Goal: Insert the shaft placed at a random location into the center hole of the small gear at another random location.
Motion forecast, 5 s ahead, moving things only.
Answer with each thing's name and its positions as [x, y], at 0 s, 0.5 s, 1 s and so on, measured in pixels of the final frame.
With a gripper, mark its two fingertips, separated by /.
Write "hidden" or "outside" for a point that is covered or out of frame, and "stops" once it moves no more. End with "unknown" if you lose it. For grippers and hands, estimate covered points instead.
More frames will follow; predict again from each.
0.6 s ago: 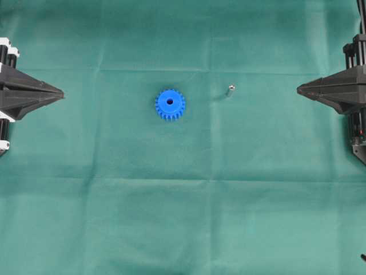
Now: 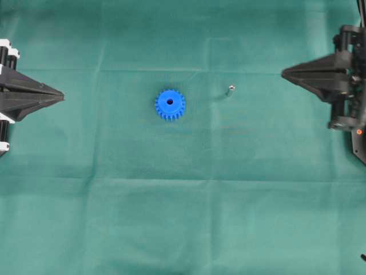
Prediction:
small metal shaft: [230, 91] [230, 91] [230, 91] [230, 91] [230, 89] [231, 82] [228, 78] [194, 90] [170, 95] stops
robot's left gripper: [45, 84]/[44, 88] [48, 86]/[47, 90] [50, 88]/[49, 91] stops
robot's right gripper: [278, 75]/[279, 68] [237, 94]/[243, 61] [226, 98]/[233, 69] [223, 97]/[229, 72] [226, 87]/[227, 82] [226, 79]/[228, 74] [223, 74]/[224, 69] [187, 86]/[188, 81] [162, 93]/[162, 88] [162, 97]/[163, 92] [161, 96]/[161, 91]

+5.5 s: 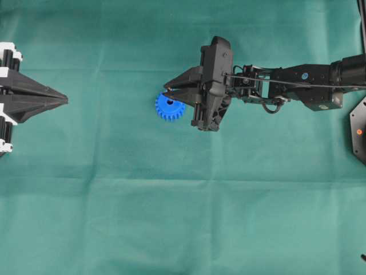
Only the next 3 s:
small metal shaft: [169, 94] [168, 95] [169, 99] [169, 100] [170, 102] stops
robot's right gripper: [161, 92]/[162, 87] [160, 93]/[161, 88] [161, 97]/[161, 92] [162, 100]/[163, 96] [163, 100]/[163, 95] [161, 111]/[164, 85] [162, 105]/[166, 78]

